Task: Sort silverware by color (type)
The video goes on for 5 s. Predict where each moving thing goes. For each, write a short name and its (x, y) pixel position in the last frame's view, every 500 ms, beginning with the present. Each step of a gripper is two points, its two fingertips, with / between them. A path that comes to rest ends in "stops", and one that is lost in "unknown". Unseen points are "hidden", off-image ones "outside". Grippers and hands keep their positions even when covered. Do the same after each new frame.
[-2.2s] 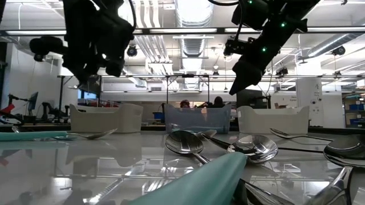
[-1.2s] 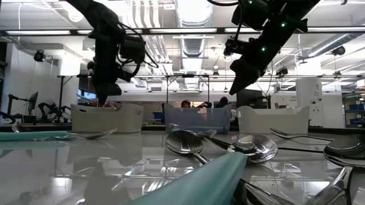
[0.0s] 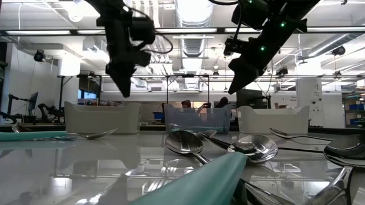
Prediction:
teal-handled spoon: (54, 136) (54, 136) (54, 136) (53, 136) (51, 136) (48, 135) (46, 135) (47, 134) (114, 86) (143, 54) (144, 58)
robot's left gripper: (125, 96)/(126, 96) (100, 82)/(99, 80) (45, 109)/(43, 108) (16, 139)/(14, 140) (47, 130)/(45, 131) (39, 134)/(37, 136) (34, 143)/(32, 145) (34, 135)/(34, 136) (113, 88)/(114, 89) (139, 57)/(141, 58) (141, 58)/(143, 58)

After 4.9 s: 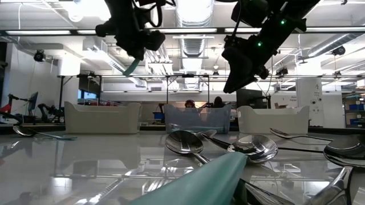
teal-handled spoon: (141, 56) (157, 64) (168, 61) (178, 58) (185, 48) (187, 34) (189, 28) (189, 25) stops
robot's left gripper: (138, 58)/(140, 58) (159, 62)/(161, 63) (158, 69)/(160, 70) (193, 61)/(194, 62) (181, 48)/(182, 46) (188, 37)/(189, 35) (189, 35)/(190, 33) (190, 31)/(191, 29) stops
robot's right gripper: (225, 91)/(228, 91) (217, 84)/(220, 85) (217, 85)/(218, 85) (215, 86)/(217, 87) (211, 59)/(210, 63) (204, 43)/(203, 49) (201, 44)/(201, 53) (199, 40)/(198, 49) (196, 35)/(196, 44) (193, 38)/(194, 46) (181, 46)/(183, 51)

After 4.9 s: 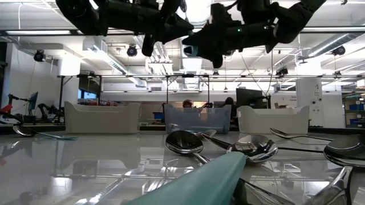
teal-handled spoon: (189, 23) (189, 30) (195, 55) (204, 83) (201, 122) stops
teal-handled spoon: (192, 136) (192, 136) (192, 136) (192, 136) (192, 136) (192, 136) (192, 136) (192, 136) (191, 135) (188, 133) (184, 130)
robot's left gripper: (190, 30)/(191, 28) (189, 35)/(191, 33) (181, 50)/(188, 44) (183, 49)/(189, 43) (183, 52)/(188, 47) (173, 87)/(173, 87) (188, 108)/(186, 111) (191, 122)/(188, 124) (191, 127)/(187, 130) (184, 145)/(181, 146) (188, 132)/(188, 132)
robot's right gripper: (183, 43)/(184, 50) (181, 50)/(182, 52) (193, 71)/(195, 72) (208, 101)/(209, 101) (207, 97)/(212, 99) (217, 85)/(219, 88) (227, 89)/(229, 92) (234, 95)/(235, 97) (234, 95)/(235, 97) (236, 97)/(237, 98) (243, 92)/(244, 93)

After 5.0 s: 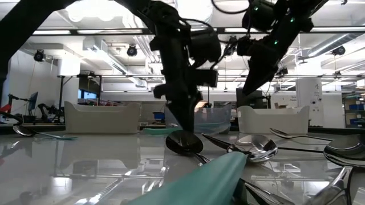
teal-handled spoon: (184, 130) (197, 97) (197, 92) (198, 102) (195, 117) (194, 120) stops
silver fork: (301, 136) (301, 136) (301, 136) (301, 136) (301, 136) (301, 136) (301, 136) (295, 130) (283, 116) (270, 103) (262, 95)
robot's left gripper: (188, 132)/(188, 132) (200, 97)/(200, 97) (202, 89)/(202, 90) (200, 101)/(200, 101) (196, 99)/(198, 100) (200, 71)/(200, 71) (155, 51)/(155, 51) (141, 35)/(142, 34) (140, 33)/(141, 33) (136, 23)/(137, 22) (123, 12)/(125, 12)
robot's right gripper: (243, 92)/(244, 93) (253, 76)/(254, 78) (259, 87)/(261, 89) (260, 89)/(261, 90) (274, 95)/(275, 96) (294, 100)/(298, 103) (316, 126)/(319, 126) (316, 143)/(318, 140) (315, 144)/(315, 144) (277, 109)/(277, 109) (252, 89)/(252, 89)

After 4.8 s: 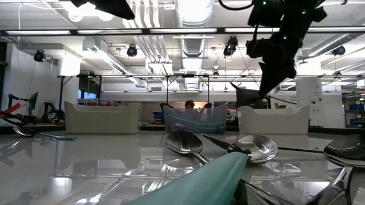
silver spoon: hidden hidden hidden hidden hidden hidden hidden hidden hidden (308, 97) (279, 92)
robot's left gripper: (130, 17)/(132, 17) outside outside outside (113, 4)/(115, 4) (114, 5)/(116, 4) (116, 7)/(118, 7) stops
robot's right gripper: (261, 95)/(261, 95) (249, 86)/(249, 86) (269, 108)/(269, 108) (282, 96)/(284, 96) (337, 96)/(338, 97) outside outside outside outside (284, 84)/(284, 84) (264, 82)/(265, 82)

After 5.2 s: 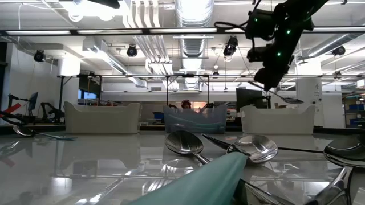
teal-handled spoon: (217, 174) (217, 174) (217, 174) (217, 174) (217, 174) (221, 173) (225, 173) (227, 173) (194, 169) (159, 113) (172, 36)
robot's left gripper: (117, 7)/(118, 7) (119, 8)/(121, 8) (125, 32)/(124, 31) (119, 29)/(118, 28) (101, 7)/(100, 4) (94, 0)/outside outside (94, 0)/outside (94, 0)/outside outside (96, 1)/outside
robot's right gripper: (266, 89)/(266, 88) (258, 92)/(261, 92) (262, 75)/(262, 78) (273, 81)/(266, 85) (251, 92)/(241, 92) (243, 151)/(230, 148) (236, 128)/(223, 126) (268, 134)/(230, 132) (273, 169)/(249, 163) (245, 155)/(243, 154) (202, 52)/(202, 52)

